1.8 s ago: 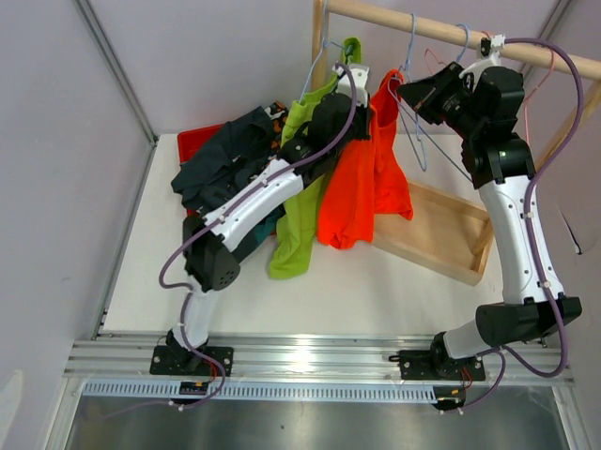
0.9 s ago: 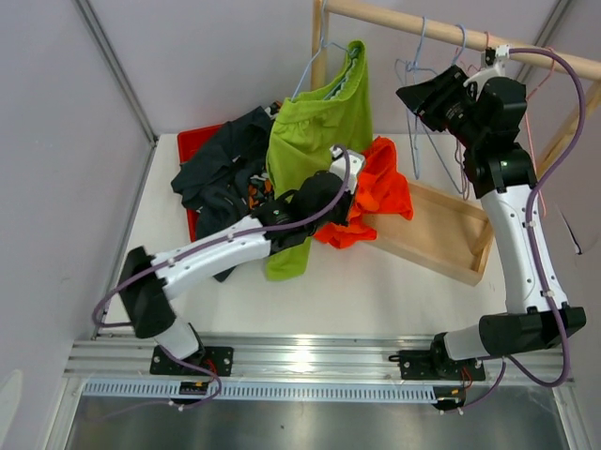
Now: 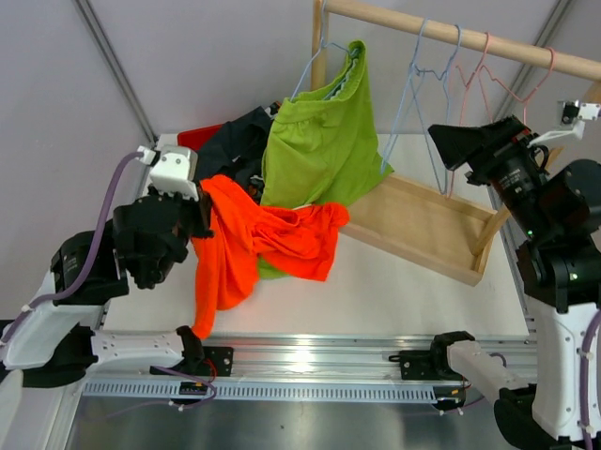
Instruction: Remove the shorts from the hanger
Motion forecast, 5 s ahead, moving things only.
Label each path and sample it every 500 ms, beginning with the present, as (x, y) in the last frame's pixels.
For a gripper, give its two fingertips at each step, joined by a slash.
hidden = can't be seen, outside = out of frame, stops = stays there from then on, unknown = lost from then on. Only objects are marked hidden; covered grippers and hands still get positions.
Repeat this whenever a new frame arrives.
orange shorts: (256, 242) (236, 203) (230, 189) (238, 195) (240, 197) stops
lime green shorts: (321, 152) (319, 150) (318, 148) (318, 148) (318, 148) (318, 148) (318, 148) (326, 146) (333, 143) (343, 143) (347, 148)
blue wire hanger: (320, 67) (320, 67) (320, 67) (320, 67) (320, 67) (320, 67) (320, 67) (323, 62) (333, 54) (347, 54) (355, 61)
robot's left gripper: (211, 192)/(213, 192) (181, 104)/(182, 104) (187, 51)/(188, 51) (207, 120)/(238, 115) (160, 145)/(202, 138) (176, 213)/(213, 209) (176, 225)/(212, 221) (176, 224)/(213, 220) (207, 196)/(241, 201) (284, 165)/(310, 182) (319, 185)/(319, 185)
robot's right gripper: (432, 124)/(456, 136) (427, 146)/(452, 156) (412, 162)/(436, 174) (414, 139)/(435, 140) (361, 38)/(379, 39) (295, 65)/(322, 71) (284, 66)/(313, 74) (289, 74)/(289, 74) (301, 69)/(301, 69) (314, 72)/(314, 72) (323, 76)/(323, 76)

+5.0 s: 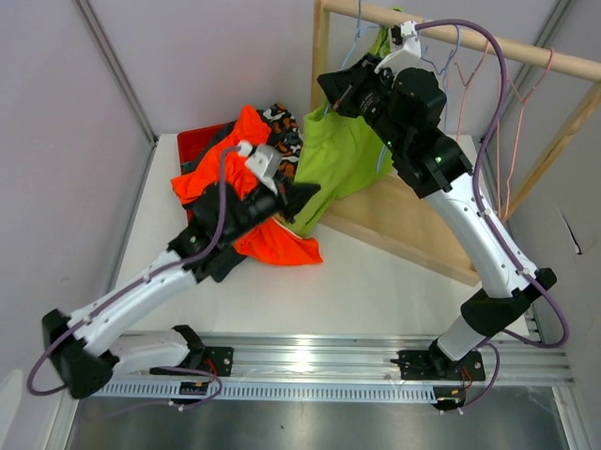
lime green shorts: (347, 148) (360, 159) (362, 200) (352, 223) (330, 232) (282, 228) (235, 198) (228, 188) (241, 197) stops
blue wire hanger: (404, 101) (405, 101) (413, 103) (419, 103) stops
blue wire hanger: (355, 61) (361, 88) (362, 105) (337, 83) (352, 64) (355, 84) (368, 90) (391, 94) (379, 89) (387, 89) (379, 87)
robot's left gripper: (319, 185)/(319, 185) (317, 256)/(317, 256) (337, 188)/(337, 188) (322, 190)/(322, 190) (263, 230)/(263, 230) (234, 197)/(234, 197) (174, 69)/(174, 69) (217, 43)/(217, 43) (234, 118)/(263, 116) (196, 110)/(234, 105) (173, 205)/(211, 205)
robot's right gripper: (323, 76)/(323, 76) (320, 75)/(320, 75) (334, 96)/(334, 96) (311, 75)/(311, 75) (329, 45)/(329, 45) (334, 65)/(334, 65) (341, 77)/(343, 105) (354, 110)/(372, 134) (360, 132)/(390, 151) (366, 149)/(400, 162) (443, 209)/(469, 200)

